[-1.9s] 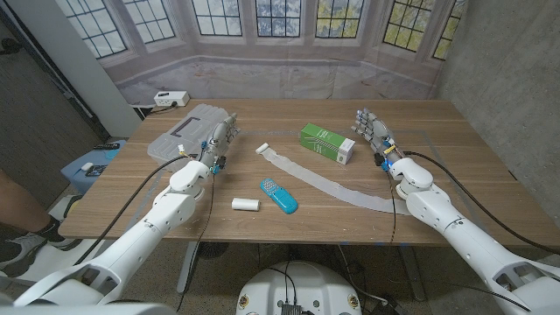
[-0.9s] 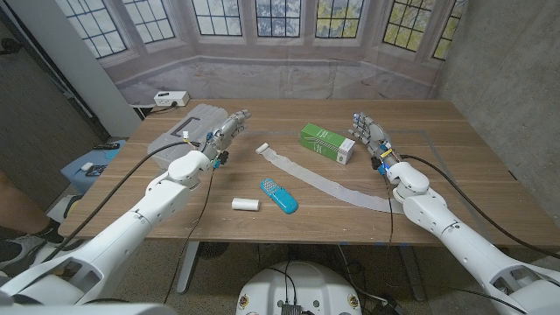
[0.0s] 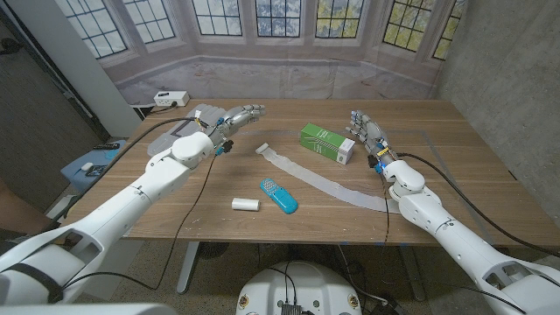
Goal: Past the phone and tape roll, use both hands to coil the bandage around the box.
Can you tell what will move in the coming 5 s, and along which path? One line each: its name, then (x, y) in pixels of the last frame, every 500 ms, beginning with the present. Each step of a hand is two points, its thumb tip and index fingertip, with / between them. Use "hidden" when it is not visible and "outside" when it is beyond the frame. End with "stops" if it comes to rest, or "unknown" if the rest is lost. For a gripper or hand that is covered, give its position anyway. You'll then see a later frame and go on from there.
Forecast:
left robot hand: (258, 119)/(265, 108) (269, 116)/(272, 107) (278, 118)/(280, 103) (284, 122)/(289, 105) (289, 125)/(297, 107) (293, 126)/(305, 107) (295, 128)/(308, 108) (296, 128)/(310, 109) (297, 128)/(313, 110) (297, 129)/(315, 112) (299, 133)/(318, 116)
right robot hand: (347, 129)/(353, 112) (348, 127)/(355, 110) (353, 124)/(361, 108) (356, 124)/(364, 107) (359, 123)/(367, 107) (360, 124)/(369, 107) (363, 124)/(370, 108) (364, 125)/(371, 109) (364, 125)/(371, 109) stops

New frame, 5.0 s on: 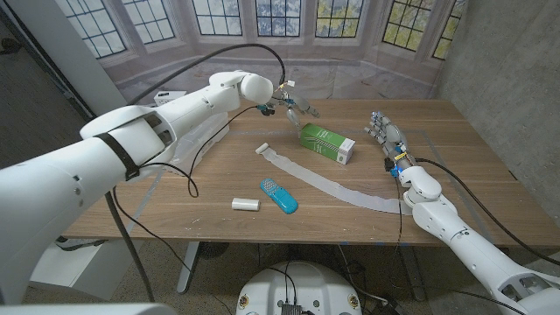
green and white box: (327, 144) (327, 144) (327, 144) (328, 144) (328, 144) (328, 144) (328, 145) (327, 145) (325, 144) (321, 143) (315, 140)
left robot hand: (299, 133)/(318, 116) (301, 135)/(320, 119) (303, 138)/(322, 122) (304, 138)/(322, 124) (304, 139)/(321, 126) (305, 140)/(321, 127) (306, 140)/(320, 127) (305, 140)/(319, 127) (303, 140)/(317, 126) (298, 139)/(312, 124) (292, 137)/(304, 122)
right robot hand: (365, 129)/(373, 113) (366, 130)/(373, 114) (367, 131)/(374, 115) (366, 132)/(373, 117) (366, 133)/(373, 118) (366, 135)/(373, 120) (366, 137)/(374, 121) (365, 137)/(373, 121) (363, 136)/(370, 120) (361, 135)/(367, 118) (357, 132)/(361, 116)

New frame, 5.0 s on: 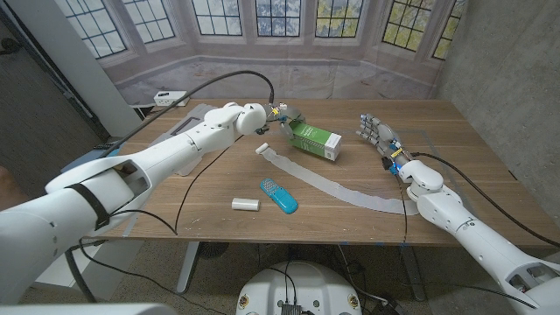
green and white box: (315, 140) (307, 136) (298, 129) (288, 120) (279, 110) (274, 99) (270, 93) (267, 90) (266, 88) stops
left robot hand: (292, 137)/(304, 122) (284, 135)/(295, 117) (276, 131)/(284, 111) (266, 124)/(272, 104) (258, 118)/(261, 95) (253, 111)/(253, 88) (250, 107)/(247, 84) (247, 106)/(243, 84) (247, 105)/(241, 84) stops
right robot hand: (357, 132)/(361, 116) (351, 131)/(354, 114) (345, 131)/(348, 115) (339, 132)/(340, 116) (333, 130)/(332, 114) (326, 126)/(321, 110) (318, 123)/(309, 108) (309, 121)/(296, 110) (298, 120)/(287, 111) (288, 121)/(279, 112) (279, 124)/(271, 113)

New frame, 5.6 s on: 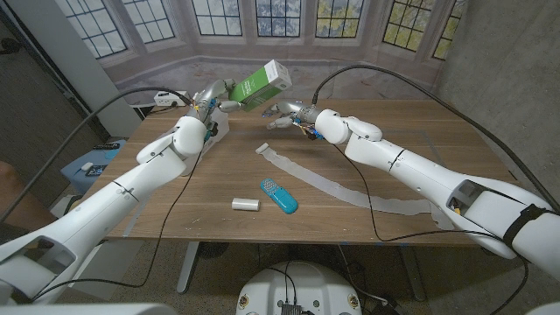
right robot hand: (268, 127)/(263, 115) (263, 130)/(257, 119) (257, 132)/(252, 124) (254, 134)/(249, 127) (252, 135)/(247, 129) (254, 137)/(248, 131) (257, 140)/(250, 135) (257, 144)/(251, 138) (258, 148)/(251, 142) (259, 150)/(254, 146) (261, 150)/(256, 149)

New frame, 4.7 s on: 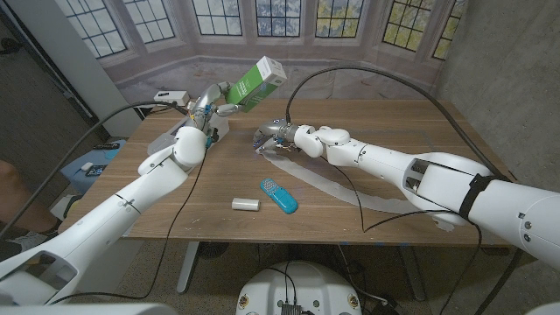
green and white box: (256, 84) (258, 85) (259, 86) (260, 86) (261, 87) (263, 88) (266, 89) (269, 90) (272, 91) (274, 92) (277, 92)
left robot hand: (242, 107)/(231, 87) (243, 108)/(233, 88) (244, 108)/(234, 88) (246, 108)/(234, 88) (246, 108)/(236, 88) (248, 109)/(238, 89) (251, 110)/(242, 89) (253, 111)/(245, 90) (255, 112)/(247, 91) (258, 112)/(249, 91) (260, 112)/(252, 90)
right robot hand: (260, 151)/(255, 148) (262, 150)/(256, 150) (262, 150)/(256, 151) (262, 150)/(257, 151) (263, 151)/(257, 151) (264, 151)/(258, 151) (266, 150)/(261, 149) (269, 149)/(265, 148) (274, 146)/(269, 145) (279, 143)/(275, 141) (284, 140)/(280, 137)

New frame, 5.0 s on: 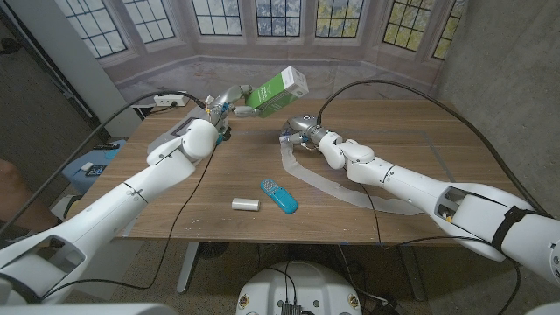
green and white box: (277, 92) (279, 95) (282, 100) (283, 103) (284, 107) (285, 110) (288, 112) (291, 115) (293, 119) (295, 123) (297, 125)
left robot hand: (260, 112)/(252, 90) (262, 115)/(255, 92) (265, 119)/(258, 96) (265, 122)/(260, 100) (265, 126)/(261, 103) (266, 128)/(261, 105) (268, 129)/(265, 106) (271, 133)/(268, 109) (272, 135)/(270, 112) (273, 139)/(273, 115) (275, 140)/(276, 117)
right robot hand: (284, 140)/(280, 137) (289, 137)/(284, 134) (293, 134)/(288, 130) (296, 131)/(290, 128) (297, 128)/(292, 124) (301, 125)/(296, 121) (304, 123)/(299, 119) (308, 119)/(302, 115) (310, 115)/(305, 110) (309, 110)/(304, 105) (304, 107)/(300, 101)

